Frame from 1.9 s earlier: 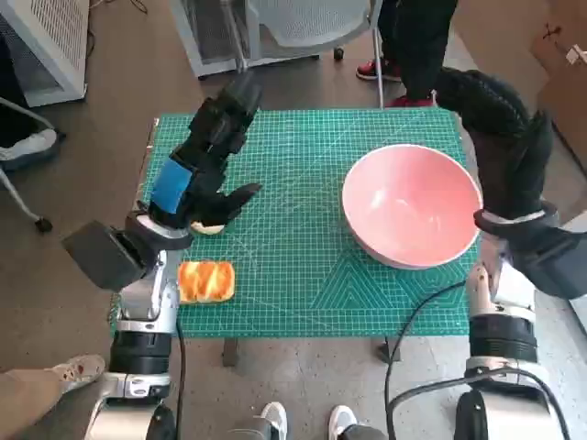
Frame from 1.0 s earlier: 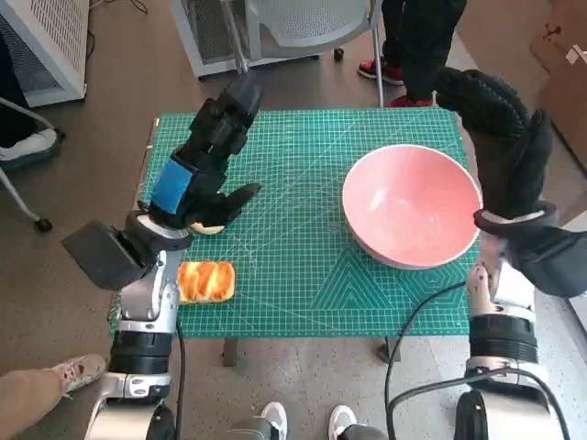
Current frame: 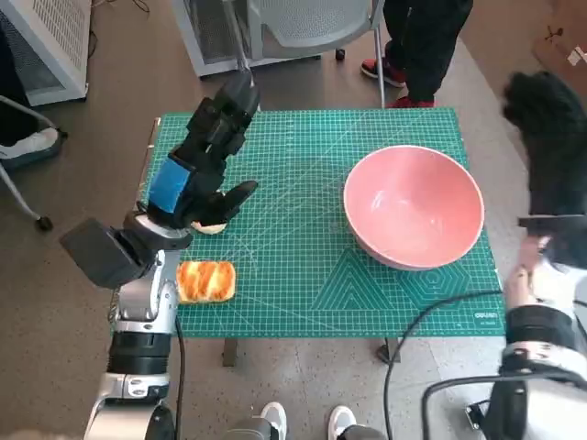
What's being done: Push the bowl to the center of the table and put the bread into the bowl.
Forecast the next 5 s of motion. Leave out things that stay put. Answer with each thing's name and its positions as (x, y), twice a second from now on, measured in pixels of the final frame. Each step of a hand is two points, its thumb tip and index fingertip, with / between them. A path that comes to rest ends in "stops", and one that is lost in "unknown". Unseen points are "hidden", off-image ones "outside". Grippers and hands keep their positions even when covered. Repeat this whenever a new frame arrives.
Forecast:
pink bowl: (412, 206) (403, 209) (393, 211) (375, 215) (341, 217) (317, 218) stops
left robot hand: (256, 184)/(247, 75) (254, 184)/(244, 75) (253, 183)/(242, 75) (249, 185)/(236, 77) (242, 188)/(226, 79) (234, 185)/(215, 79) (228, 185)/(207, 79) (212, 196)/(193, 88) (202, 248)/(202, 148) (193, 291)/(213, 201) (183, 301)/(227, 226)
right robot hand: (583, 115)/(514, 80) (549, 132)/(490, 112) (515, 150)/(465, 145) (482, 155)/(438, 157) (449, 140)/(406, 143) (423, 124)/(381, 129) (457, 105)/(404, 103) (527, 69)/(438, 45) (535, 87)/(434, 48) (540, 100)/(429, 52) (532, 98)/(421, 53)

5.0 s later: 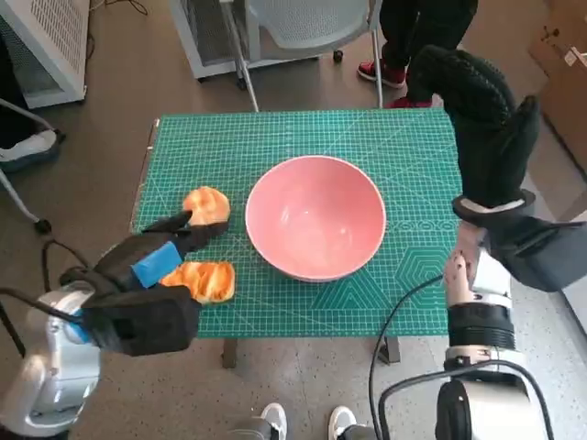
long ridged bread: (196, 282) (196, 282) (196, 282) (204, 262) (211, 241) (287, 200) (320, 196) (313, 207) (298, 229) (311, 228) (330, 222)
left robot hand: (183, 301)/(227, 226) (190, 301)/(228, 242) (193, 299)/(221, 255) (196, 279)/(237, 232) (200, 258)/(252, 210) (268, 215)/(322, 170) (305, 210)/(351, 173) (295, 214)/(343, 164) (287, 210)/(336, 140) (241, 212)/(281, 134) (185, 215)/(214, 133)
right robot hand: (532, 98)/(421, 53) (531, 98)/(420, 54) (535, 99)/(423, 53) (537, 100)/(425, 55) (539, 101)/(427, 56) (537, 103)/(427, 58) (548, 105)/(436, 56) (566, 115)/(452, 63) (561, 117)/(448, 65) (556, 117)/(445, 67) (552, 116)/(442, 70)

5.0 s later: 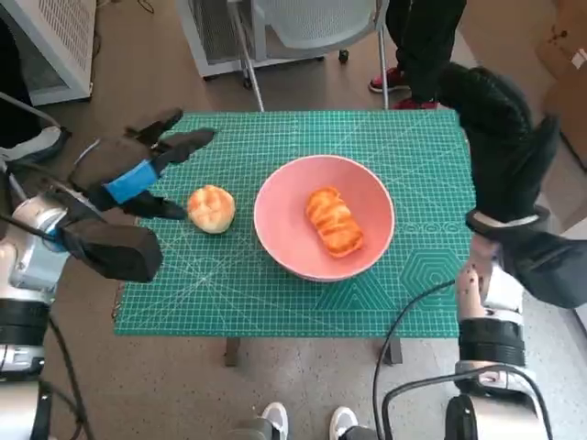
round bread bun: (207, 210) (207, 210) (207, 210) (207, 210) (205, 205) (195, 180) (231, 153) (294, 166) (318, 184) (307, 200) (293, 232)
left robot hand: (185, 215)/(214, 133) (189, 231)/(214, 157) (191, 236)/(227, 170) (200, 234)/(233, 184) (206, 228)/(236, 191) (198, 205)/(226, 170) (237, 184)/(264, 149) (299, 200)/(330, 171) (319, 217)/(356, 183) (311, 215)/(353, 167) (312, 211)/(358, 143)
right robot hand: (552, 116)/(442, 70) (543, 115)/(433, 71) (546, 117)/(436, 71) (554, 127)/(442, 76) (561, 134)/(447, 79) (566, 132)/(451, 76) (564, 132)/(450, 76) (557, 132)/(443, 80) (559, 134)/(446, 83) (565, 136)/(451, 83) (563, 135)/(450, 81)

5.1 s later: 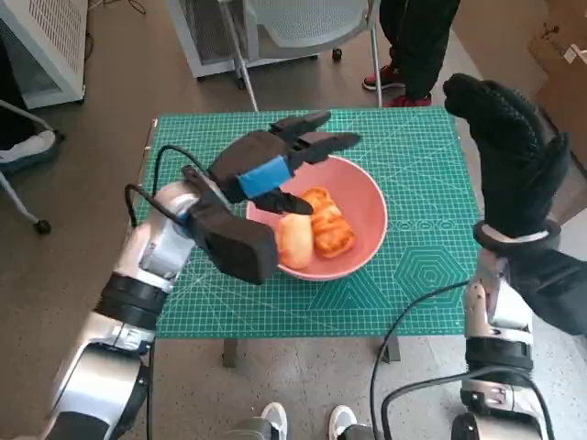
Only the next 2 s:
left robot hand: (312, 210)/(359, 138) (289, 189)/(305, 89) (268, 172)/(257, 49) (253, 170)/(236, 46) (252, 167)/(229, 47)
right robot hand: (563, 135)/(449, 81) (567, 121)/(453, 67) (569, 108)/(455, 55) (564, 98)/(449, 48) (562, 94)/(446, 46)

